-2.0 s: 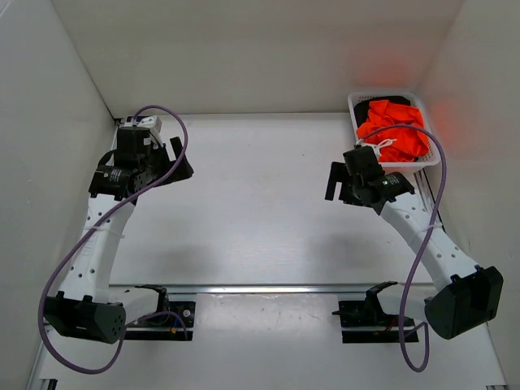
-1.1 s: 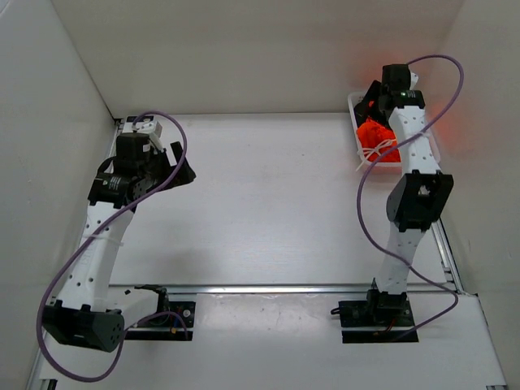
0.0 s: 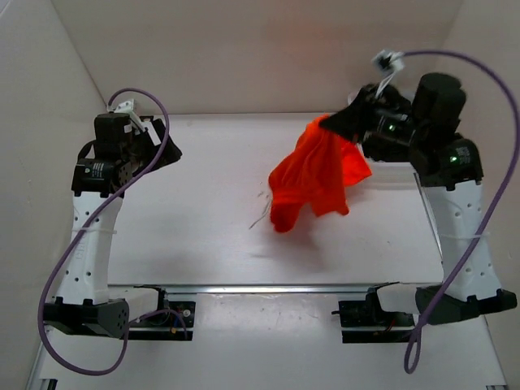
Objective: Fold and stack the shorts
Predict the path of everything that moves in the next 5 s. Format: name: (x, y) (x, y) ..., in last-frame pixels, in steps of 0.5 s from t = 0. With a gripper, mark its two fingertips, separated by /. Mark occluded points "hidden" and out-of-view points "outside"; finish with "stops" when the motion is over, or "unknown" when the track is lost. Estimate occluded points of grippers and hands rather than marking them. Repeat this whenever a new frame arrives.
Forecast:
orange shorts: (317, 172) (279, 226) (278, 227) (277, 222) (265, 210) (258, 203) (264, 176) (249, 185) (249, 205) (249, 204) (248, 197)
robot's left gripper: (153, 162)/(180, 151) (207, 176)/(232, 172) (285, 196)/(309, 204) (291, 210)/(291, 210) (267, 162)/(267, 162) (262, 164)/(262, 164) (227, 109)/(228, 109) (202, 203)/(222, 193) (185, 209)/(202, 200) (179, 242)/(199, 227) (191, 221)/(191, 221)
robot's right gripper: (320, 119)/(320, 119) (328, 203)/(331, 204) (330, 240)/(343, 254) (329, 239)/(344, 255) (276, 225)/(299, 227) (268, 210)/(268, 210) (281, 101)/(281, 101) (300, 207)/(317, 201) (319, 216)/(340, 222) (307, 248)/(317, 267) (316, 230)/(316, 230)

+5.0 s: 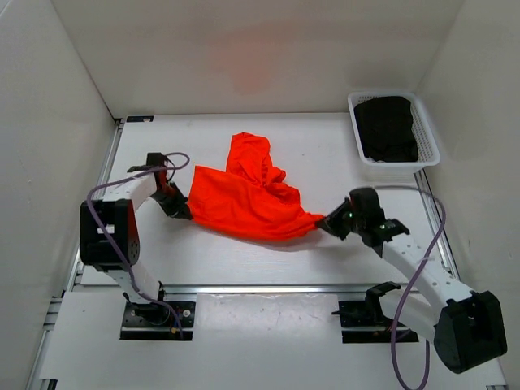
orange shorts: (248, 197) (248, 167) (242, 179) (247, 205) (254, 210) (259, 210) (259, 210) (259, 210) (250, 205) (239, 199) (236, 197)
robot's left gripper: (191, 217)/(191, 217) (149, 125)/(149, 125) (87, 133)/(87, 133) (140, 106)/(140, 106) (172, 144)/(190, 131) (185, 152)/(193, 149) (210, 237)/(234, 231) (216, 251)/(216, 251) (192, 211)/(192, 211) (162, 196)/(184, 187) (168, 261)/(186, 244)
robot's right gripper: (316, 223)/(316, 223) (328, 139)/(328, 139) (378, 152)/(378, 152) (336, 137)/(336, 137) (298, 135)/(321, 140) (319, 157)/(332, 162) (322, 214)/(343, 226) (322, 217)/(329, 221) (322, 216)/(322, 216) (297, 211)/(316, 222) (315, 204)/(333, 217)

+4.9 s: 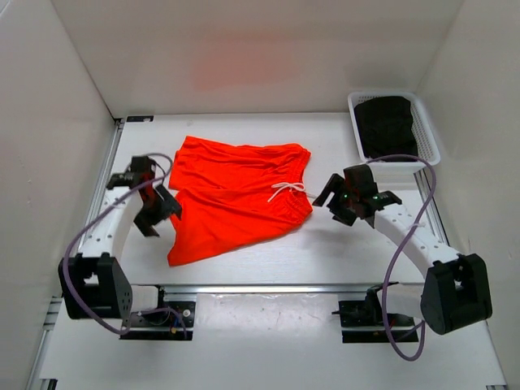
orange shorts: (236, 197) (236, 197) (236, 197) (236, 195) (238, 191) (243, 197) (249, 204) (249, 204) (247, 201) stops
robot's left gripper: (159, 234)/(179, 218) (174, 263)/(184, 251) (178, 258)/(178, 258) (175, 246)/(175, 246) (170, 223)/(170, 223) (179, 223)/(179, 223) (182, 225)/(182, 225) stops
robot's right gripper: (314, 203)/(332, 216) (318, 203)/(335, 216) (320, 207)/(336, 220) (301, 217)/(312, 226) (317, 204)/(317, 204) (322, 213)/(326, 216) (327, 223)/(335, 230) (316, 247)/(326, 254) (309, 234)/(318, 241) (302, 226)/(311, 232) (309, 224)/(309, 224)

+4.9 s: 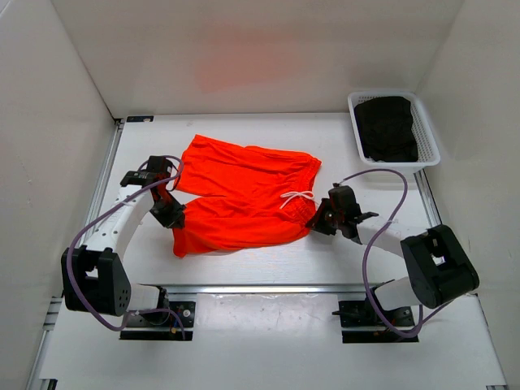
orange shorts: (243, 196) (255, 202) (263, 204) (266, 158) (273, 165) (274, 203) (274, 210) (274, 210) (273, 209) (247, 201) (243, 199)
robot's left gripper: (182, 226)/(182, 226) (180, 213)/(180, 213) (177, 217)/(177, 217) (178, 132)/(178, 132) (178, 161)/(178, 161) (191, 235)/(204, 226) (207, 168)/(210, 166) (232, 178)/(248, 172) (234, 170)/(234, 170) (179, 159)/(195, 152) (177, 159)/(194, 152)
robot's right gripper: (308, 224)/(309, 225) (331, 216)/(332, 217) (332, 248)/(333, 249) (332, 130)/(334, 131) (338, 174)/(339, 174) (340, 236)/(349, 244) (346, 216)/(346, 216) (341, 199)/(341, 199) (341, 201)/(341, 201) (336, 200)/(342, 204) (310, 169)/(323, 174)

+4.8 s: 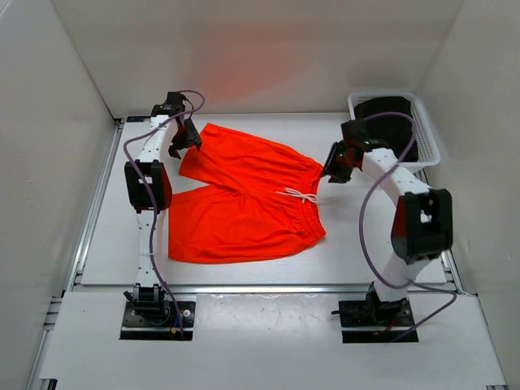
orange shorts: (242, 200) (245, 196) (248, 193) (248, 193) (248, 193) (248, 193) (248, 193) (249, 193) (249, 193) (251, 189) (258, 178)
robot's left gripper: (180, 158)/(197, 151) (167, 164)/(186, 156) (169, 208)/(187, 200) (176, 248)/(191, 239) (197, 248)/(197, 248) (182, 250)/(198, 240) (188, 252)/(193, 249) (191, 256)/(191, 256) (190, 256)/(190, 256) (189, 253)/(189, 253) (190, 179)/(190, 179)
robot's right gripper: (321, 177)/(329, 181) (313, 164)/(322, 167) (306, 147)/(326, 154) (311, 155)/(332, 164) (333, 197)/(353, 208) (333, 207)/(353, 217) (333, 206)/(353, 216) (331, 207)/(352, 218) (322, 215)/(333, 224) (334, 224)/(334, 224) (347, 209)/(347, 209)

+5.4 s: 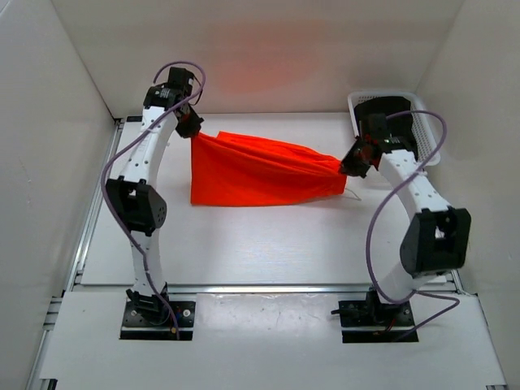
orange shorts: (259, 171) (263, 162) (266, 163) (267, 163) (270, 163) (257, 169) (249, 172) (253, 203) (254, 222) stops
robot's left gripper: (194, 135)/(194, 135) (211, 122)/(213, 121) (198, 134)/(216, 121) (195, 182)/(215, 171) (212, 177)/(213, 177) (193, 181)/(193, 181) (188, 182)/(188, 182) (183, 213)/(183, 213) (182, 198)/(182, 198) (190, 201)/(213, 195) (194, 188)/(194, 188)
robot's right gripper: (342, 171)/(342, 171) (336, 149)/(339, 152) (319, 148)/(337, 161) (317, 149)/(335, 163) (324, 177)/(340, 193) (315, 177)/(331, 193) (309, 176)/(309, 176) (325, 214)/(328, 216) (343, 213)/(347, 215) (318, 201)/(318, 201) (320, 194)/(320, 194)

